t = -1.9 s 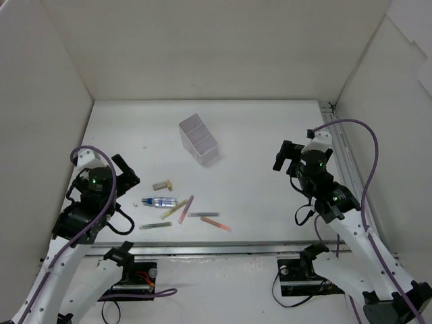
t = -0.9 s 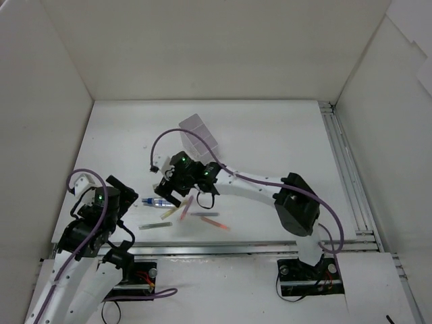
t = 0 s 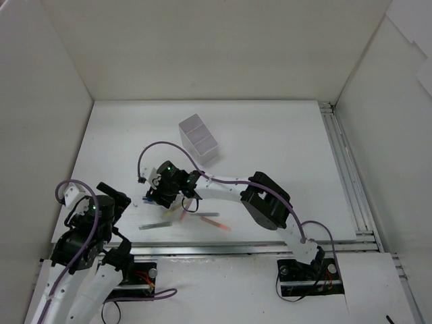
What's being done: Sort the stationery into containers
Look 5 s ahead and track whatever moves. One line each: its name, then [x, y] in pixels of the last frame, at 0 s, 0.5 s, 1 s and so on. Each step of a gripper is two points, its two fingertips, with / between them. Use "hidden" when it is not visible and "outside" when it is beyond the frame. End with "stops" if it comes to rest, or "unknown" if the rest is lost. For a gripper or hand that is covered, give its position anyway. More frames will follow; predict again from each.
clear spray bottle with blue cap: [161, 201] [161, 197] [161, 192] [173, 154] [184, 113] [184, 112] [188, 116] [203, 138] [252, 205] [252, 223] [245, 235]
robot's left gripper: [105, 216]/[122, 195] [106, 216]/[123, 195] [107, 214]/[125, 194] [108, 211]/[126, 191] [116, 205]/[135, 187] [115, 202]/[135, 184] [115, 200]/[135, 183] [114, 200]/[135, 182] [116, 199]/[136, 182] [126, 195]/[147, 182] [131, 194]/[152, 183]
robot's right gripper: [157, 203]/[161, 193] [156, 206]/[160, 194] [156, 202]/[158, 197] [163, 148]/[167, 143] [181, 110]/[186, 108] [179, 111]/[184, 108] [179, 109]/[184, 106] [181, 109]/[187, 106] [189, 130]/[201, 125] [226, 161]/[249, 158] [233, 238]/[255, 229]

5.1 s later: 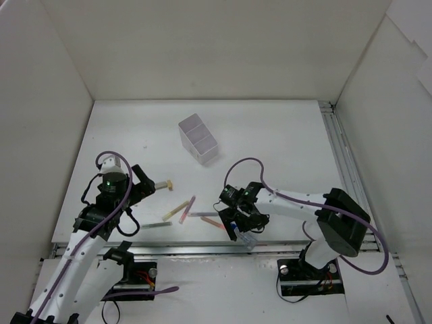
clear spray bottle with blue cap: [244, 236] [247, 237] hidden [203, 123] [203, 122] [198, 113] [192, 112] [192, 122] hidden [192, 128] [192, 128]
robot's left gripper: [131, 194]/[152, 182] [134, 193]/[155, 183] [140, 190]/[161, 181] [137, 189]/[159, 181] [137, 189]/[159, 181] [137, 189]/[159, 181] [137, 189]/[159, 181] [137, 189]/[160, 181] [138, 190]/[160, 182] [135, 194]/[157, 184] [147, 199]/[168, 191]
robot's right gripper: [235, 240]/[256, 231] [243, 236]/[249, 233] [223, 174]/[229, 171] [199, 122]/[205, 120] [198, 120]/[203, 119] [193, 114]/[198, 112] [185, 106]/[191, 104] [188, 114]/[194, 113] [179, 125]/[200, 118] [191, 134]/[213, 125] [201, 220]/[218, 205]

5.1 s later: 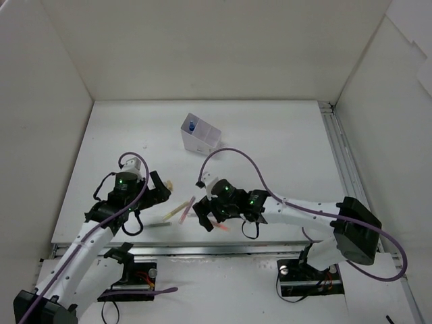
orange highlighter: [216, 224] [216, 224] [216, 224] [212, 219] [210, 209] [208, 204] [199, 189] [199, 161] [201, 130] [201, 129] [200, 137]
robot's left gripper: [148, 199]/[169, 191] [154, 199]/[175, 193] [154, 195]/[175, 189] [168, 191]/[188, 191] [197, 198]/[209, 202] [209, 196]/[209, 196] [201, 184]/[202, 184] [187, 126]/[188, 126] [202, 112]/[203, 112] [202, 117]/[205, 118] [190, 125]/[210, 131]
robot's right gripper: [201, 223]/[217, 207] [214, 234]/[225, 223] [219, 232]/[220, 231] [216, 228]/[217, 227] [212, 213]/[213, 212] [211, 210]/[211, 209] [209, 203]/[228, 190] [220, 198]/[241, 188] [239, 188]/[262, 182] [242, 190]/[265, 184] [228, 200]/[249, 189]

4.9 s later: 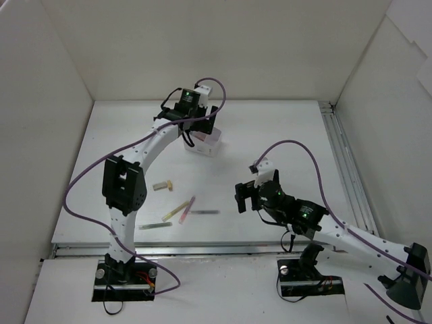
grey-purple highlighter: [204, 212] [204, 212] [204, 212] hidden [209, 223] [214, 199] [230, 168] [230, 167] [229, 166] [225, 161] hidden
robot's left gripper: [192, 122]/[211, 127] [155, 153]/[180, 154] [143, 173]/[168, 170] [141, 174]/[165, 170] [140, 173]/[165, 169] [150, 173]/[173, 173] [197, 179]/[213, 191] [214, 167]/[227, 179] [222, 173]/[226, 177] [219, 171]/[219, 171] [192, 145]/[193, 145]
robot's right gripper: [235, 197]/[257, 188] [205, 215]/[219, 197] [198, 218]/[208, 201] [198, 213]/[200, 210] [200, 219]/[200, 218] [209, 191]/[210, 190] [233, 160]/[233, 160] [232, 160]/[232, 160] [232, 160]/[232, 160] [232, 157]/[236, 162] [258, 161]/[270, 173]

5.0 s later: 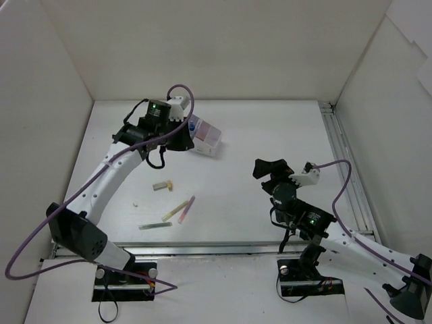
robot's left gripper: [192, 145]/[193, 145] [198, 139]/[199, 139] [193, 141]/[194, 141] [196, 142]/[197, 141] [205, 146]/[206, 146] [201, 142]/[202, 141] [205, 142]/[205, 142] [201, 140]/[208, 134] [190, 144]/[206, 139] [118, 177]/[143, 165] [114, 189]/[138, 175]
robot's right gripper: [258, 161]/[270, 173] [270, 163]/[282, 176] [275, 162]/[288, 176] [279, 162]/[292, 177] [280, 162]/[294, 178] [282, 163]/[295, 178] [283, 163]/[296, 179] [283, 164]/[298, 179] [240, 167]/[265, 166] [181, 185]/[203, 177] [186, 190]/[205, 193]

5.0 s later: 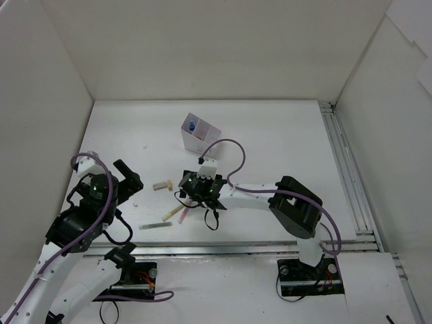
pink highlighter: [187, 210] [187, 210] [187, 210] [190, 210] [200, 200] [202, 186] [200, 181] hidden hidden [202, 127] [202, 130]
robot's left gripper: [114, 189]/[138, 175] [116, 190]/[140, 177] [116, 191]/[140, 177] [112, 192]/[136, 178] [133, 185]/[158, 179] [172, 185]/[189, 192] [193, 179]/[204, 184] [201, 174]/[201, 174] [193, 141]/[194, 141] [200, 116]/[201, 116] [206, 106]/[207, 106]
robot's right gripper: [186, 190]/[205, 193] [184, 194]/[195, 196] [190, 199]/[194, 200] [192, 199]/[193, 200] [194, 189]/[195, 188] [196, 177]/[196, 176] [196, 168]/[197, 167] [195, 168]/[196, 168] [230, 151]/[249, 150] [253, 162]/[276, 165] [257, 165]/[280, 169]

